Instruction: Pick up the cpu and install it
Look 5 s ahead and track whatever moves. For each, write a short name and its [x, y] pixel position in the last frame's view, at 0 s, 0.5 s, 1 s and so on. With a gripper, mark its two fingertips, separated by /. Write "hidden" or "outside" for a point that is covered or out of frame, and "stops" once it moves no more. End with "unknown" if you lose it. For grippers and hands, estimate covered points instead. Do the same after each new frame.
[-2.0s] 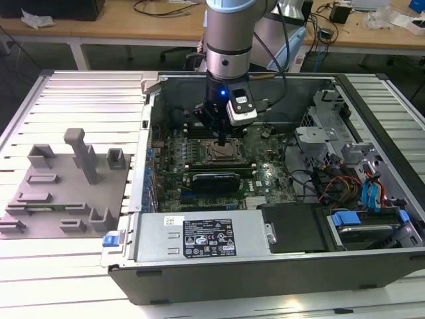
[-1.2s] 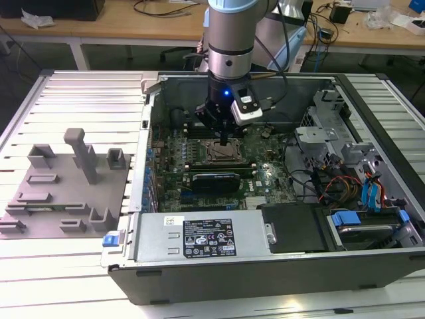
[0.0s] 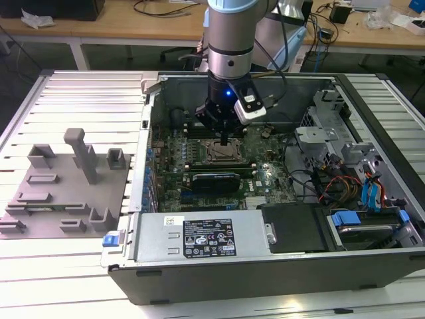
gripper: [225, 144]/[224, 144] [225, 144]/[225, 144] [225, 143]/[225, 143] [225, 139]/[225, 139] [226, 135]/[226, 135] [226, 135]/[226, 135] [226, 137]/[226, 137] [227, 141]/[226, 141] [228, 147]/[227, 147] [226, 152]/[226, 152] [217, 156]/[217, 156]

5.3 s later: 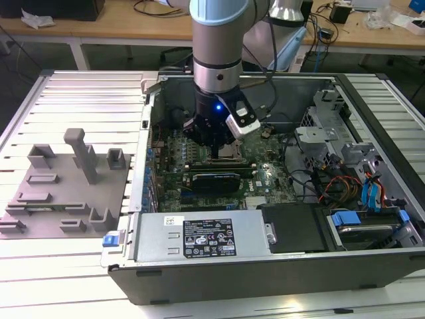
gripper: [215, 158]/[215, 158] [214, 158]/[214, 158] [213, 158]/[213, 158] [213, 160]/[213, 160] [211, 161]/[211, 161] [208, 163]/[208, 163] stops

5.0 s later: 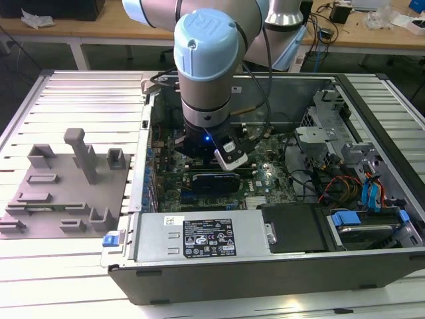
gripper: [208, 164]/[208, 164] [208, 163]/[208, 163] [207, 162]/[207, 162] [207, 161]/[207, 161] [207, 159]/[207, 159] [208, 150]/[208, 150] [208, 146]/[208, 146] [208, 144]/[208, 144] stops

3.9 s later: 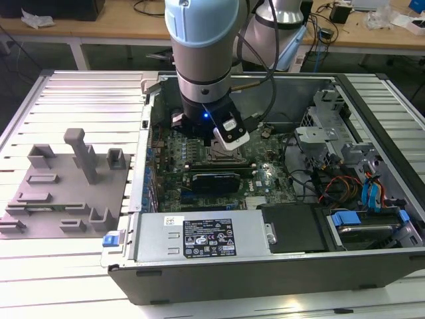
gripper: [208, 144]/[208, 144] [208, 143]/[208, 143] [210, 143]/[209, 143] [213, 145]/[213, 145] [218, 148]/[218, 148] [224, 152]/[223, 152] [217, 154]/[217, 154] [215, 157]/[214, 157] [214, 159]/[214, 159] [212, 161]/[212, 161] [207, 163]/[207, 163]

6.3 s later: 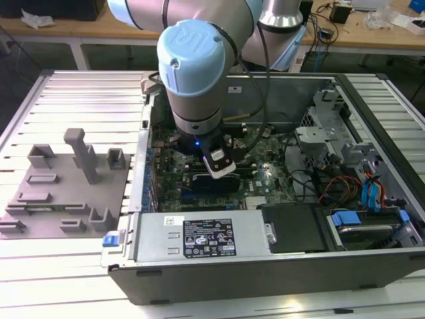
gripper: [204, 160]/[204, 160] [205, 161]/[204, 161] [205, 161]/[205, 161] [205, 160]/[205, 160] [205, 157]/[205, 157] [206, 150]/[205, 150] [207, 142]/[206, 142] [213, 142]/[212, 142] [216, 146]/[216, 146] [222, 150]/[221, 150] [219, 153]/[219, 153]

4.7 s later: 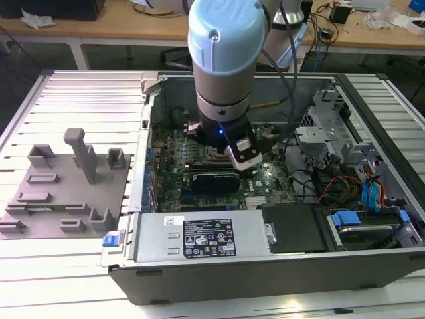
gripper: [222, 151]/[222, 151] [215, 154]/[215, 154] [211, 157]/[211, 157] [210, 160]/[210, 160] [208, 162]/[208, 162] [207, 162]/[207, 162] [207, 160]/[206, 160] [207, 155]/[207, 155] [207, 146]/[207, 146] [213, 145]/[213, 145] [216, 148]/[216, 148]

